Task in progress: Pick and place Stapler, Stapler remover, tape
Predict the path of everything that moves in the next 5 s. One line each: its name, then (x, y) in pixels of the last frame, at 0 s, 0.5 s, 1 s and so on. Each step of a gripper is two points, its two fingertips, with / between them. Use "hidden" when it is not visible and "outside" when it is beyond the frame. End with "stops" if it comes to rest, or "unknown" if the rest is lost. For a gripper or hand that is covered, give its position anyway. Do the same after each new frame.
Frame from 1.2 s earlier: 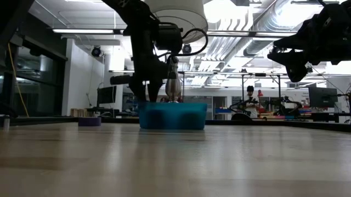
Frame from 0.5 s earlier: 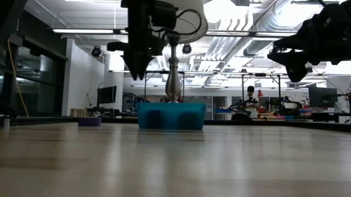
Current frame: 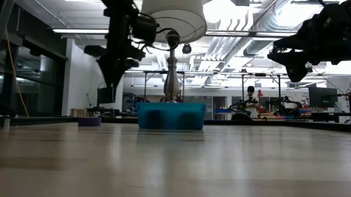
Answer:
purple tape roll: (89, 121) (89, 121) (89, 121) (88, 121) (87, 121) (86, 121) (84, 121) (84, 121) (109, 105) (141, 85) (159, 80)
robot's left gripper: (115, 88)/(110, 87) (103, 104)/(99, 104) (96, 117)/(91, 119) (96, 118)/(93, 121) (92, 113)/(89, 117) (85, 117)/(81, 121) (82, 123)/(78, 127) (79, 126)/(78, 127) (98, 109)/(96, 109) (139, 86)/(138, 85) (169, 79)/(169, 79)

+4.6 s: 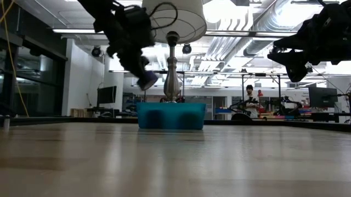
purple tape roll: (148, 80) (162, 80) (177, 80) (178, 86) (173, 91) (173, 95) hidden hidden hidden hidden hidden
robot's left gripper: (146, 83)/(145, 83) (172, 79)/(172, 79) (184, 83)/(184, 83) (181, 87)/(181, 88) (176, 91)/(177, 91) (176, 91)/(178, 92) (178, 88)/(179, 87) (179, 52)/(179, 51) (134, 36)/(131, 34) (98, 30)/(94, 28) (91, 31)/(87, 30)

